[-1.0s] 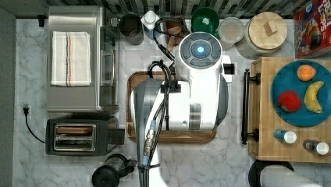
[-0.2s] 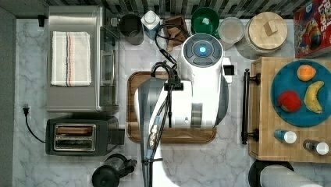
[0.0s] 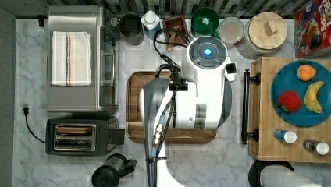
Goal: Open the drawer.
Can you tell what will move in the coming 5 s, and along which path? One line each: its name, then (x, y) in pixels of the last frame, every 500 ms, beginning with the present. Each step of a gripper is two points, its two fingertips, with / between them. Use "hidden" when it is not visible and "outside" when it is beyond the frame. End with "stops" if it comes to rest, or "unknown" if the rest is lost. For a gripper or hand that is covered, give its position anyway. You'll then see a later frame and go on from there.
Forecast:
gripper: (204, 95)/(182, 81) (222, 99)/(198, 92) (246, 107)/(223, 99) (256, 108)/(232, 103) (257, 98)/(233, 96) (264, 95)/(240, 95) (259, 105)/(237, 104) (253, 107)/(231, 106) (250, 109)/(229, 108) (249, 110)/(229, 106) (248, 108)/(228, 103)

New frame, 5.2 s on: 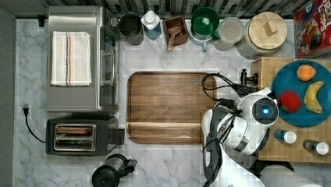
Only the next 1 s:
wooden drawer with black handle: (283, 108) (263, 107) (247, 107)
gripper: (246, 107)/(226, 102) (225, 101)/(205, 97) (197, 98)/(177, 94)

